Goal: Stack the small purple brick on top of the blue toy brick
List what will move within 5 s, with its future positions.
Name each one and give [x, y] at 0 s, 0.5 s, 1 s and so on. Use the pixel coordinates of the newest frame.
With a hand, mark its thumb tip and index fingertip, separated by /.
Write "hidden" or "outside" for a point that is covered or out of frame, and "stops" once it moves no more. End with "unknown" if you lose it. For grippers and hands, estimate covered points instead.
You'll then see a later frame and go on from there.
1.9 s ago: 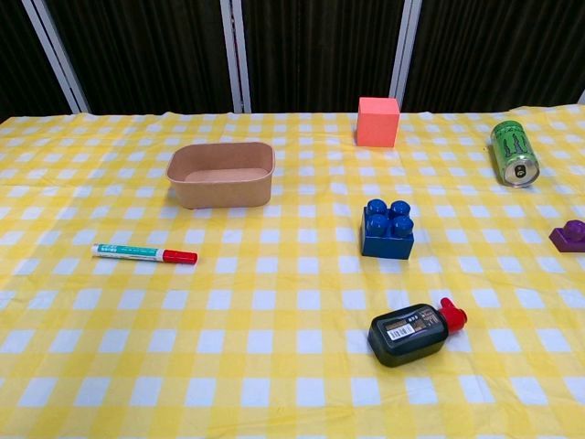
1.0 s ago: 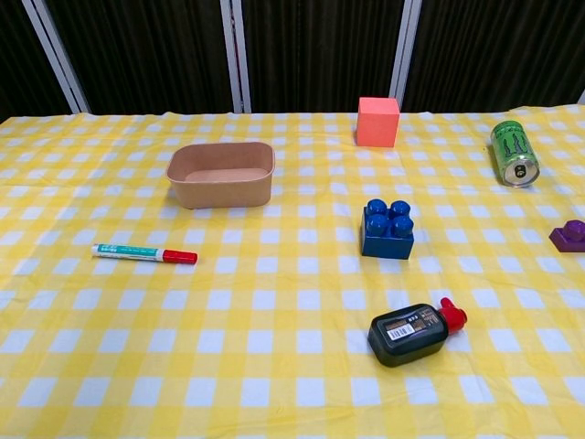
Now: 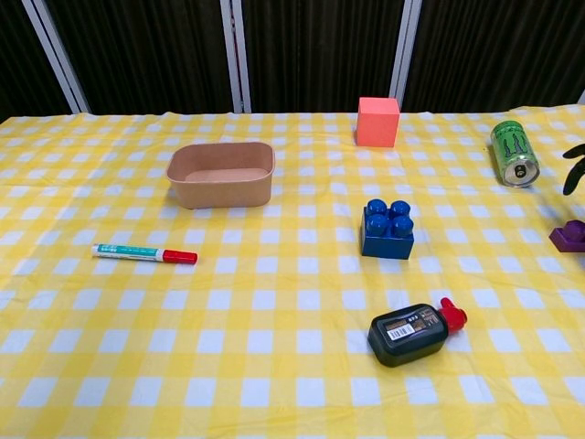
robot hand: [583, 230]/[566, 192] [583, 242]/[567, 206] [583, 252]/[565, 217] [583, 247]/[575, 222] [583, 247]/[578, 226] [583, 247]/[577, 227] [583, 246]/[575, 226] [583, 246]/[576, 226] [583, 247]/[574, 227] [583, 245]/[572, 225] [583, 242]/[571, 222]

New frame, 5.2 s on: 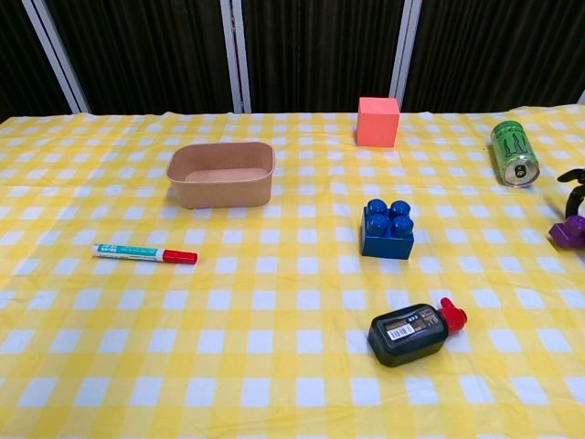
small purple brick: [580, 233] [518, 214] [465, 208] [421, 214] [409, 210] [393, 210] [381, 217] [366, 214] [361, 211] [366, 208] [377, 209]
blue toy brick: [387, 230] [387, 230] [384, 231] [374, 231] [369, 232] stops
robot hand: [583, 241]/[570, 220] [526, 220]/[509, 200] [471, 212]/[456, 193] [426, 220]/[413, 199] [414, 217]/[401, 196] [398, 217]/[386, 195] [388, 224]/[374, 201] [372, 223]/[359, 200] [368, 220]/[355, 196] [371, 217]/[360, 194] [382, 218]/[370, 196]

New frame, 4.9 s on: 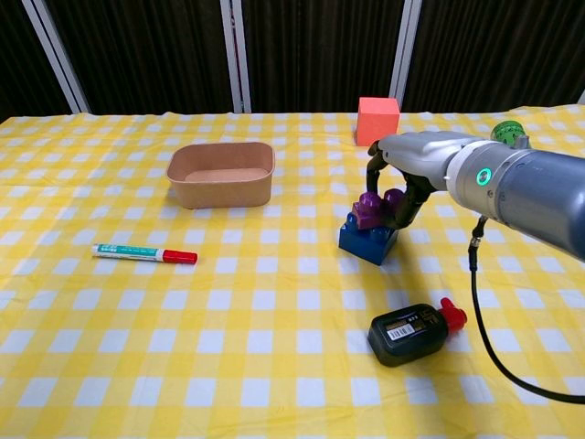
small purple brick: [378, 209] [369, 209] [363, 211] [374, 201] [399, 196] [388, 200] [381, 204] [382, 213] [381, 218] [413, 201] [413, 200]
robot hand: [384, 218]/[372, 196] [374, 219]/[363, 196] [370, 223]/[357, 199] [380, 214]/[367, 190] [403, 209]/[392, 185] [391, 213]/[382, 190] [386, 218]/[376, 193] [385, 227]/[378, 200] [383, 233]/[378, 203] [412, 215]/[407, 187] [415, 214]/[407, 185]

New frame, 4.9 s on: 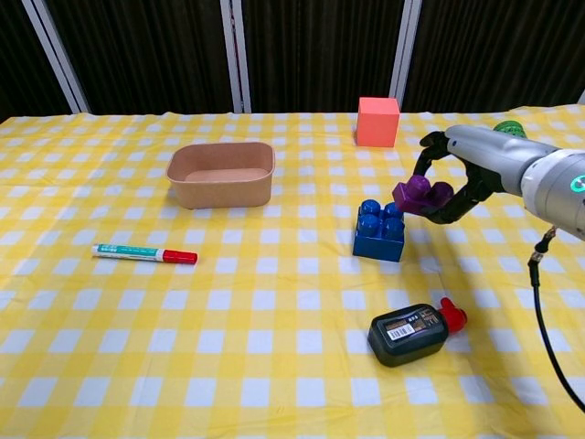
small purple brick: [422, 198] [376, 210] [365, 214] [376, 212] [391, 212] [397, 217] [395, 221] [395, 221] [395, 223] [396, 230] [392, 215]
robot hand: [424, 211]/[416, 182] [377, 225]/[370, 195] [366, 228]/[360, 200] [377, 224]/[371, 198] [393, 223]/[386, 199] [398, 229]/[392, 203] [397, 233]/[391, 206] [398, 235]/[390, 207] [400, 238]/[390, 210] [405, 241]/[391, 215] [407, 221]/[379, 165]

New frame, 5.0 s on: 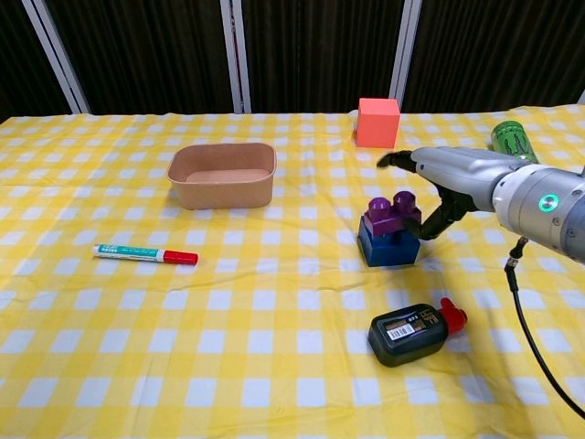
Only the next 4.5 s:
small purple brick: [392, 215] [395, 227] stops
robot hand: [407, 221]/[379, 165] [420, 205]/[388, 169] [473, 186]/[434, 172] [460, 206]/[424, 196] [439, 216]/[405, 209] [431, 223]/[398, 216] [440, 204]/[404, 197] [499, 191]/[460, 122] outside outside

